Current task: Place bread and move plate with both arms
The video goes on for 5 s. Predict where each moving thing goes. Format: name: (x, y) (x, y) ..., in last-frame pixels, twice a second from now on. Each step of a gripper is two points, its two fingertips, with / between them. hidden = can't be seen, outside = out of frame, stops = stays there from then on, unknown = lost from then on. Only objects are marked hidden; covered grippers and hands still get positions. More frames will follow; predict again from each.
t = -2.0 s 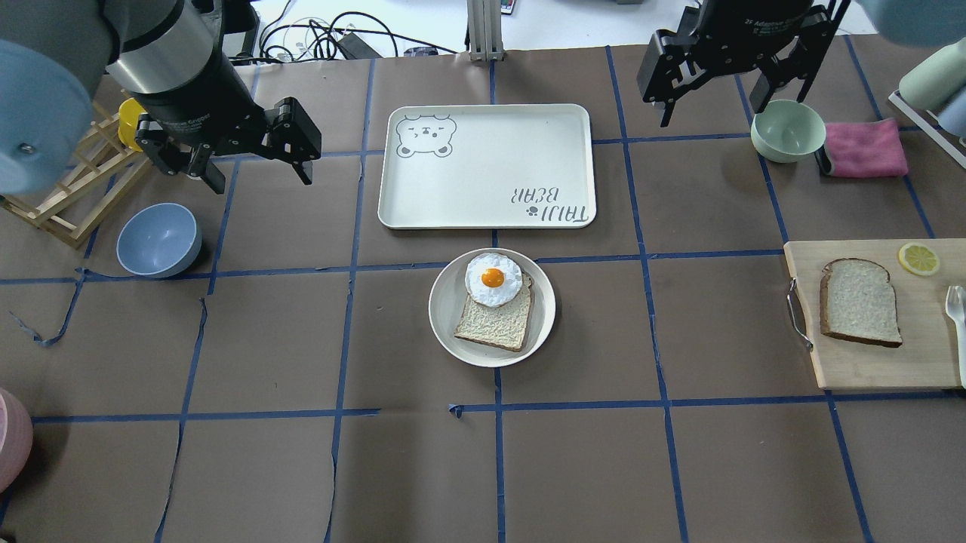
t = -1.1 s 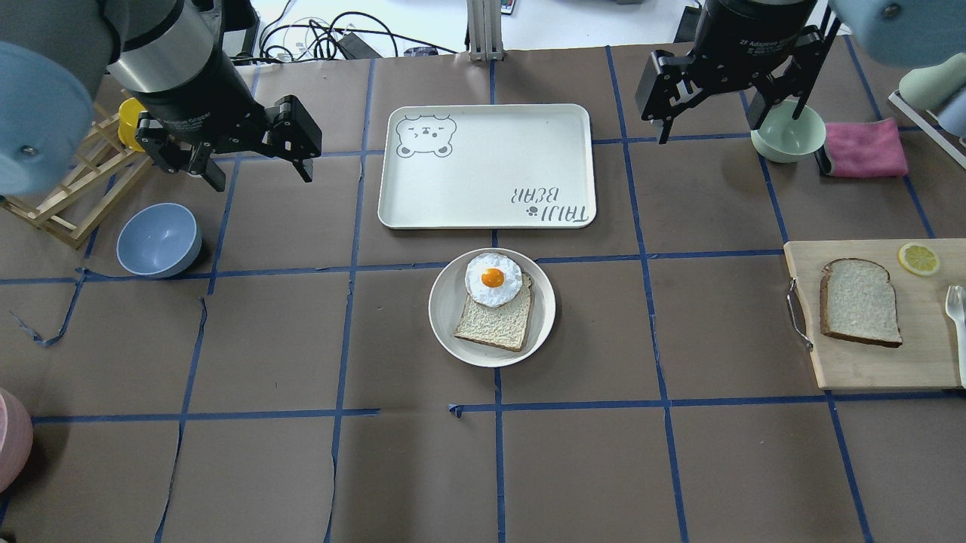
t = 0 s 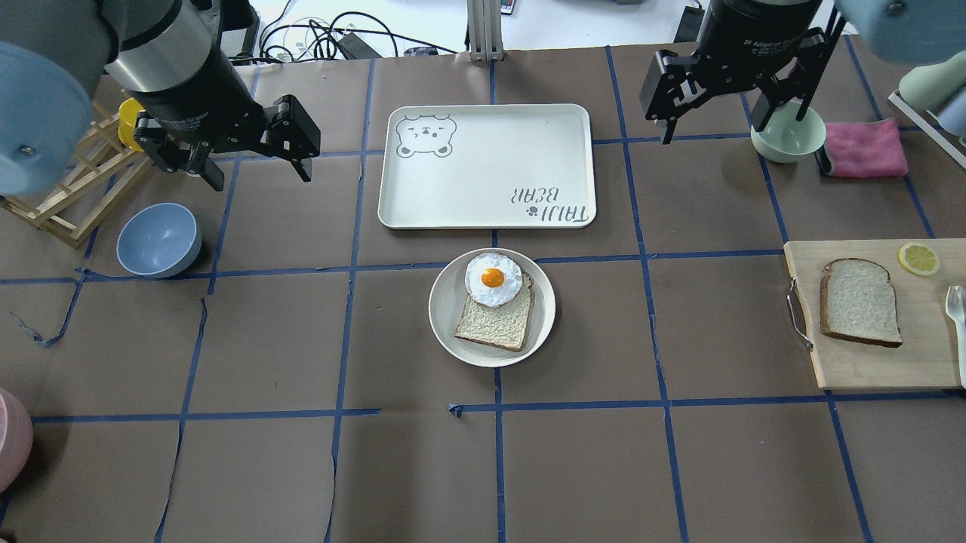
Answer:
bread slice with dark crust: (860, 302) (860, 302) (860, 302) (860, 302) (860, 302) (860, 302) (860, 302) (862, 303) (869, 303) (875, 305) (890, 306)
robot's right gripper: (667, 136)/(752, 126) (668, 137)/(753, 126) (678, 145)/(762, 134) (791, 201)/(873, 203) (813, 254)/(885, 258) (818, 282)/(880, 286) (818, 292)/(878, 295) (821, 300)/(874, 303) (825, 304)/(870, 307) (835, 307)/(865, 309) (863, 309)/(873, 310)

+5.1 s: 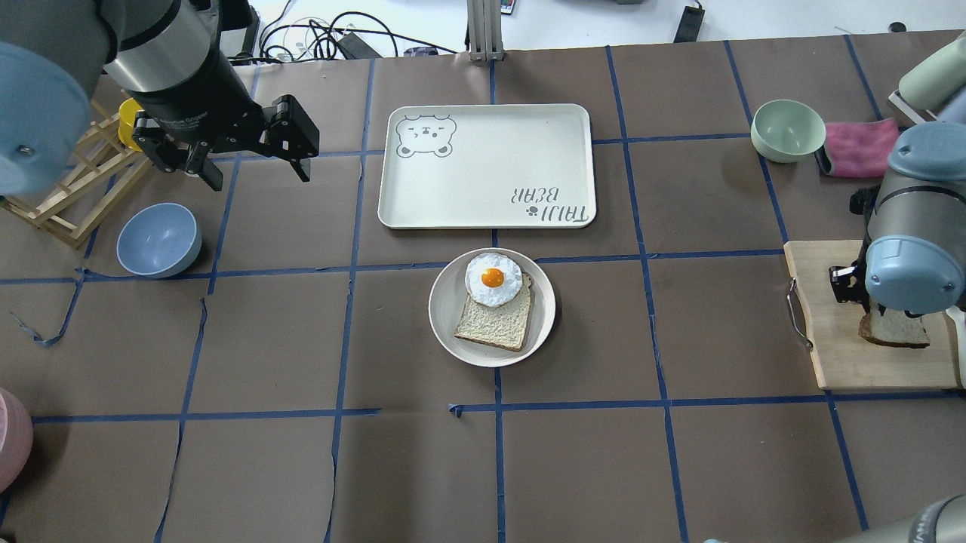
bread slice with dark crust: (892, 306) (886, 293) (823, 250) (661, 249) (566, 279) (519, 310) (516, 312) (512, 314) (507, 314) (491, 306) (485, 306)
robot's right gripper: (866, 308)/(877, 309) (880, 291)/(892, 292) (816, 243)/(825, 243) (654, 230)/(662, 231) (532, 278)/(539, 280) (508, 299)/(515, 301) (504, 301)/(511, 303) (504, 303)/(511, 306) (494, 292)/(509, 297) (478, 272)/(519, 287) (505, 198)/(564, 215)

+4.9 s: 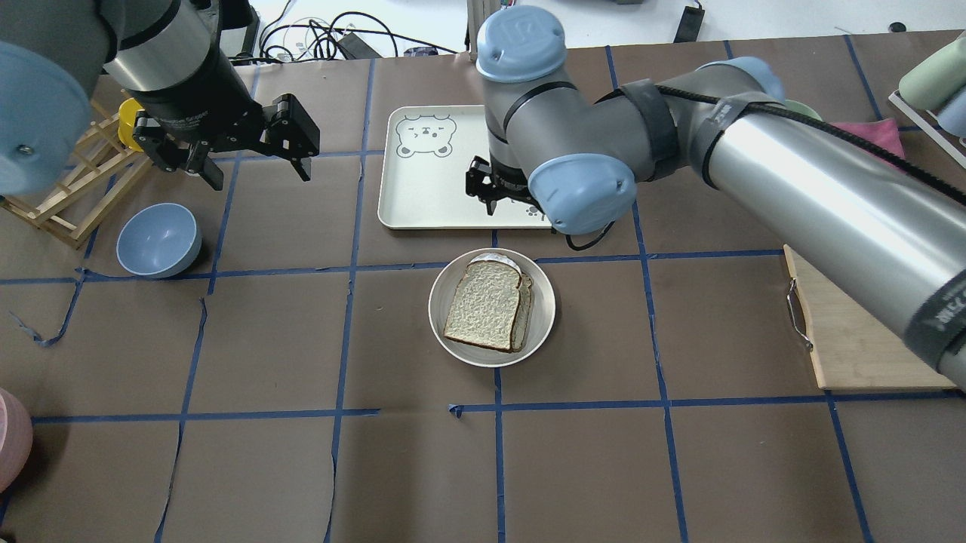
bread slice with dark crust: (485, 306) (485, 306) (485, 306) (485, 306) (485, 306) (485, 306) (480, 307) (468, 308) (472, 274) (477, 208) (477, 153)
round white plate: (492, 308) (492, 308) (492, 308) (492, 308) (492, 308) (492, 308) (488, 308) (477, 311) (480, 277) (486, 211) (486, 156)
pale bread slice: (495, 311) (495, 311) (495, 311) (495, 311) (495, 311) (495, 311) (491, 311) (480, 314) (483, 279) (489, 211) (489, 156)
fried egg: (494, 279) (494, 279) (494, 279) (494, 279) (494, 279) (494, 279) (491, 280) (483, 282) (483, 249) (481, 185) hidden
robot's left gripper: (225, 184)/(305, 175) (231, 190)/(309, 183) (273, 233)/(344, 230) (335, 274)/(395, 274) (372, 303)/(423, 301) (394, 315)/(441, 311) (407, 316)/(435, 314) (418, 311)/(421, 311) (424, 293)/(426, 293) (428, 233)/(430, 232) (430, 172)/(432, 171)
robot's right gripper: (497, 208)/(554, 226) (577, 146)/(646, 152) (685, 97)/(769, 84) (699, 114)/(786, 99) (680, 111)/(766, 106) (675, 111)/(762, 107) (660, 120)/(747, 115) stops

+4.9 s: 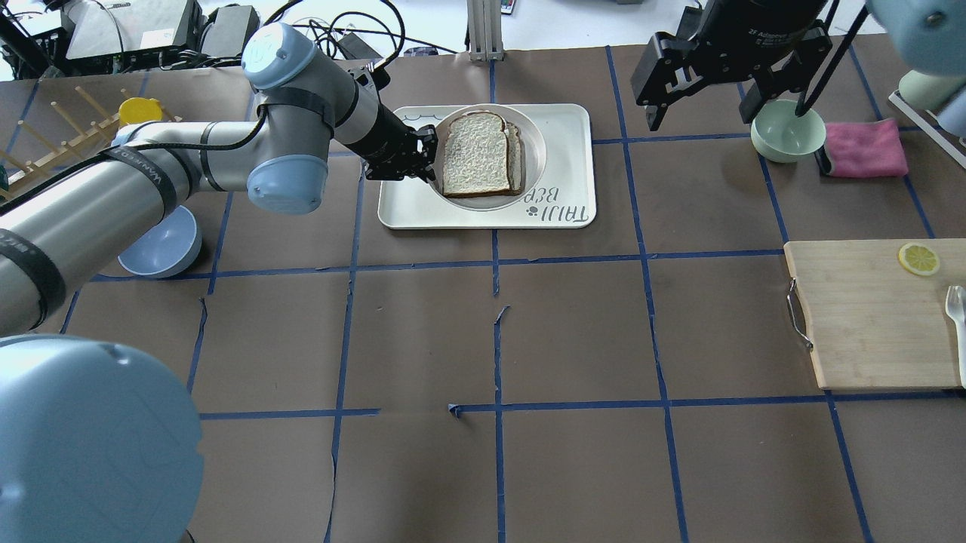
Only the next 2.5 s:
robot's left gripper: (429, 178)/(431, 177) (434, 163)/(436, 162) (429, 171)/(436, 167) (392, 157)/(433, 138) (346, 167)/(408, 145) (262, 202)/(342, 191)

